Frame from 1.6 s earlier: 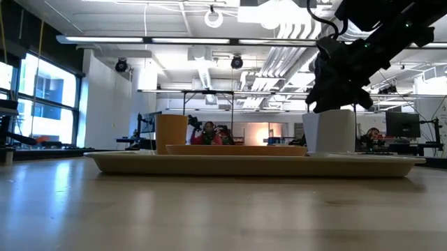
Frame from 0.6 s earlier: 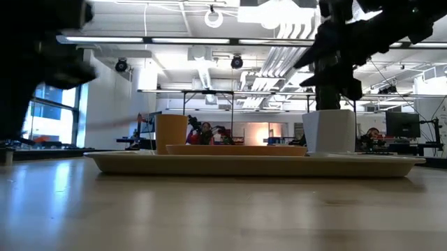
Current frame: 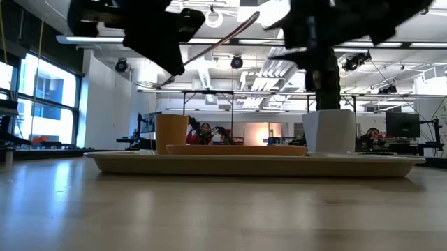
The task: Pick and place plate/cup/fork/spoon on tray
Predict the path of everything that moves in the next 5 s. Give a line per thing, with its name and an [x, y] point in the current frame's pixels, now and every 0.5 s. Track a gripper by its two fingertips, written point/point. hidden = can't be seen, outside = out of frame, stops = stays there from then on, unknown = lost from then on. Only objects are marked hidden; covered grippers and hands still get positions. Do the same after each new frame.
fork with reddish handle: [199, 54] [228, 53] [248, 61] [253, 84] [273, 106] [316, 129] [339, 146] [343, 154] stops
robot's left gripper: [180, 74]/[179, 74] [214, 77]/[214, 77] [233, 67]/[233, 67] [234, 69]/[232, 70] [223, 47]/[221, 44] [230, 25]/[232, 18] [222, 28]/[225, 21] [214, 39]/[217, 34] [179, 9]/[182, 3] [166, 4]/outside [151, 6]/[151, 6]
robot's right gripper: [268, 35]/[272, 59] [235, 47]/[241, 69] [235, 61]/[240, 77] [235, 90]/[236, 90] [258, 92]/[258, 92] [305, 122]/[305, 122] [329, 149]/[329, 149] [334, 156]/[339, 159] [323, 127]/[333, 136] [291, 27]/[292, 30] outside

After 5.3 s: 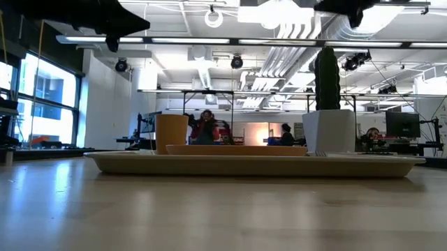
robot's left gripper: [151, 26]/[151, 26] [145, 33]/[145, 33] [128, 39]/[128, 39] [123, 44]/[123, 44] [118, 38]/[118, 38] [122, 46]/[122, 46] [117, 55]/[117, 55] [117, 58]/[117, 58] [117, 47]/[117, 47] [117, 52]/[117, 52] [117, 54]/[117, 54]
robot's right gripper: [314, 4]/[314, 4] [348, 24]/[348, 24] [350, 9]/[350, 9] [338, 21]/[338, 21] [358, 21]/[358, 21] [353, 38]/[353, 38] [349, 56]/[349, 56] [356, 55]/[356, 55] [357, 50]/[357, 50] [356, 51]/[356, 51] [356, 55]/[356, 55]

